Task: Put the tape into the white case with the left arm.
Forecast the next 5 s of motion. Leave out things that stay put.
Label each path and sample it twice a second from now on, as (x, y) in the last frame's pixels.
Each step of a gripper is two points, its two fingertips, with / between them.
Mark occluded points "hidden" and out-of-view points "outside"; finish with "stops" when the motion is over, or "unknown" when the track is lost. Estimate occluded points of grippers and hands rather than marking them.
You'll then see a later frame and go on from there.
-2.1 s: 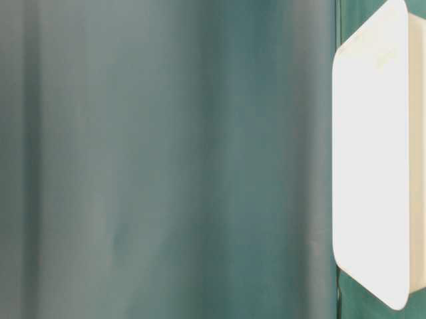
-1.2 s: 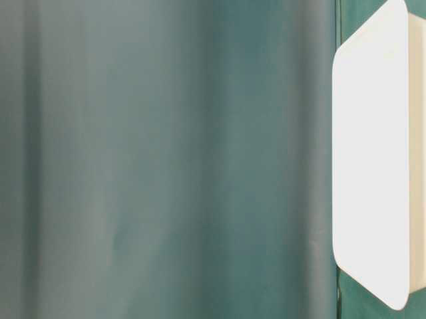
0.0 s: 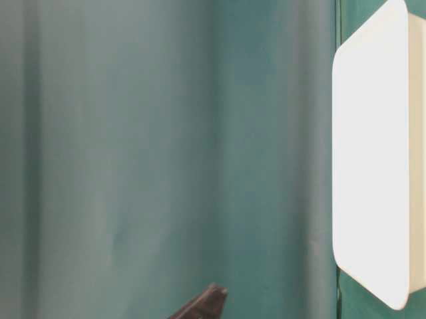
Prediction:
black robot gripper: (226, 290)/(234, 318) (293, 259)/(313, 295) (313, 241)/(339, 273) (331, 235)/(366, 273) (341, 211)/(379, 242) (350, 186)/(392, 210) (365, 138)/(413, 150) outside outside outside outside

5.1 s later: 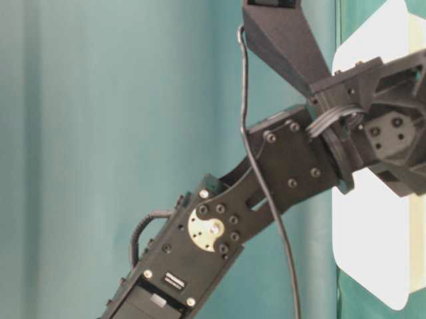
blue tape roll: hidden hidden hidden hidden (357, 179) (349, 211) (364, 219) (374, 220) stops
black robot gripper: outside outside outside outside (354, 179)/(361, 182) (348, 212)/(353, 214) (345, 218)/(350, 220) (342, 217)/(346, 218) (334, 220)/(339, 222) (330, 242)/(338, 250) (328, 274)/(343, 291)

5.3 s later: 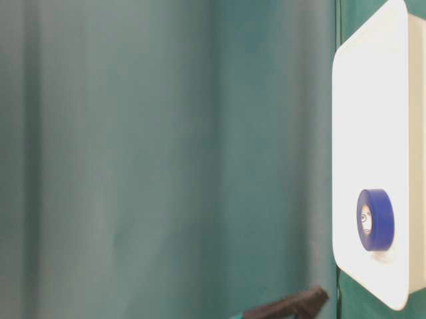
black robot gripper: (328, 295)/(346, 318) (336, 310)/(354, 318) (359, 306)/(385, 318) outside outside outside outside outside outside outside (373, 179)/(382, 181)

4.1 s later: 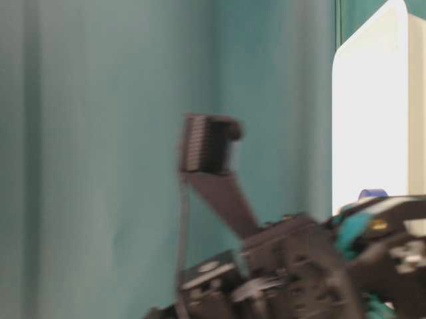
white tape roll: hidden hidden (374, 179) (365, 160) (369, 148) (397, 139) stops
black robot gripper: outside outside (369, 175)/(378, 176) (360, 157)/(366, 158) (358, 146)/(363, 148) (362, 141)/(369, 143) (343, 159)/(353, 164) (340, 213)/(372, 226) (340, 254)/(374, 280) (330, 297)/(354, 317) outside

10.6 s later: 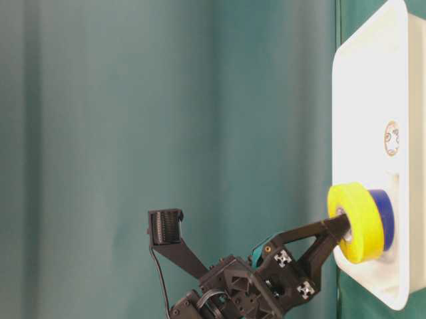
yellow tape roll: (356, 223) (351, 221) (396, 219) stops
black robot gripper: (354, 217)/(361, 218) (350, 215)/(357, 217) (354, 219)/(361, 223) (333, 242)/(349, 254) (311, 268)/(335, 291) outside outside outside (393, 314)/(416, 318) outside outside

